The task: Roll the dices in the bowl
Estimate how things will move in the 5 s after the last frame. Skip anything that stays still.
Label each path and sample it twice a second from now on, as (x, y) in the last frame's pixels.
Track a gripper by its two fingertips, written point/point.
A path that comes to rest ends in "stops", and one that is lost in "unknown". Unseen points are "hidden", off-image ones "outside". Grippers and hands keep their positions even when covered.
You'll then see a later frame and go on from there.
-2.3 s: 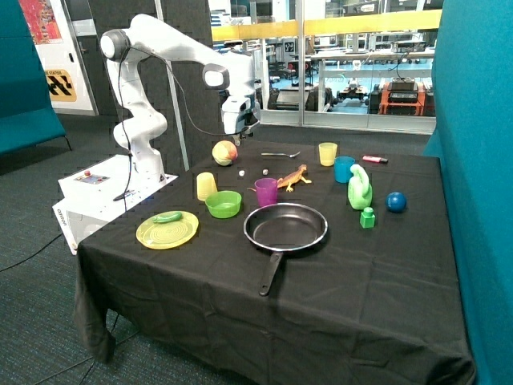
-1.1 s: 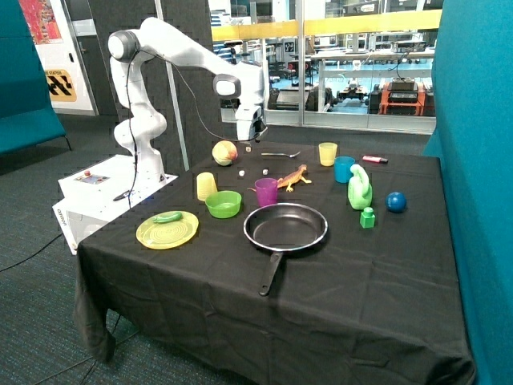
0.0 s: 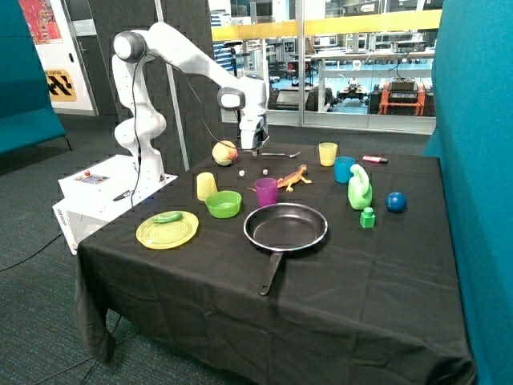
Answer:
gripper: (257, 155)/(257, 155) (259, 159)/(260, 158) (261, 161)/(264, 157) (261, 166)/(265, 160) (262, 170)/(267, 165) (264, 173)/(267, 168) (266, 174)/(268, 171) (267, 175)/(269, 172) (267, 174)/(269, 172) (264, 174)/(265, 172) (262, 171)/(263, 169)

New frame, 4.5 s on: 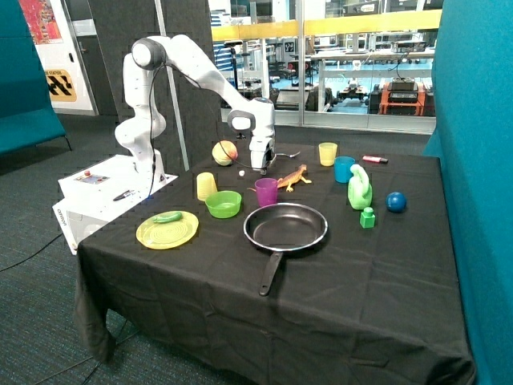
small white die: (264, 172) (261, 168) (259, 160) (255, 157) (251, 154) (245, 153) (241, 154) (235, 156) (227, 157) (218, 159) (220, 165)
gripper: (264, 174)/(265, 172) (262, 171)/(263, 169) (260, 162)/(261, 161) (257, 156)/(258, 155) (251, 156)/(252, 154) (245, 154)/(247, 153) (243, 155)/(244, 153) (237, 157)/(239, 156) (227, 159)/(230, 157) (218, 161)/(221, 159) (217, 166)/(220, 164)

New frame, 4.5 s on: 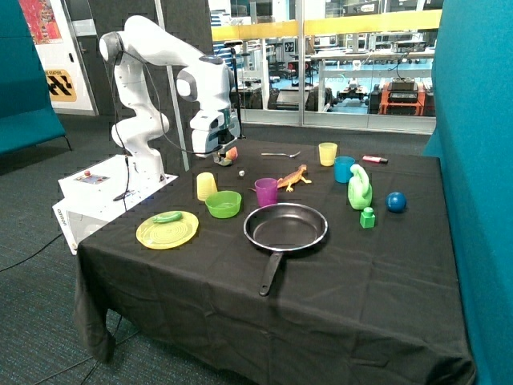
small white die: (218, 159) (220, 165) (223, 172) (225, 179) hidden hidden hidden hidden hidden hidden hidden
gripper: (218, 161)/(221, 159) (217, 166)/(220, 164) (223, 167)/(225, 166) (223, 169)/(225, 167) (222, 168)/(225, 166) (227, 167)/(229, 165) (232, 165)/(235, 161) (238, 161)/(241, 158) (243, 160)/(247, 155) (248, 158)/(251, 153) (250, 160)/(252, 154)

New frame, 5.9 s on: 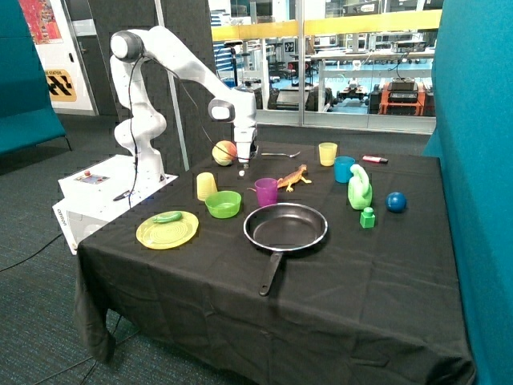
small white die: (241, 173) (241, 173) (241, 173) (241, 173) (241, 173) (241, 173) (241, 173) (240, 171) (244, 158) (248, 145) (245, 142)
gripper: (247, 168)/(249, 163) (247, 171)/(249, 166) (245, 174)/(246, 169) (243, 176)/(245, 171) (242, 177)/(244, 172) (242, 177)/(244, 173) (242, 176)/(242, 174) (241, 173)/(241, 172) (246, 158)/(247, 156) (249, 145)/(250, 143) (247, 142)/(248, 141)

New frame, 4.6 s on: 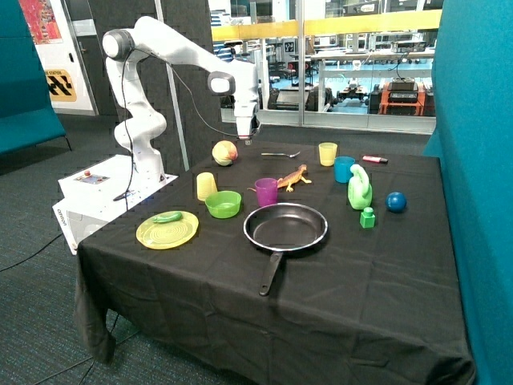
small white die: (248, 142) (244, 142) (238, 145) (226, 152) (220, 156) (220, 160) (221, 163) hidden hidden hidden hidden
gripper: (249, 144)/(250, 142) (246, 142)/(248, 141) (239, 147)/(242, 145) (226, 155)/(229, 153) (220, 159)/(223, 157) (222, 161)/(226, 159) (222, 165)/(229, 161) (224, 166)/(234, 159) (230, 160)/(239, 152) (242, 153)/(246, 147) (250, 148)/(253, 144)

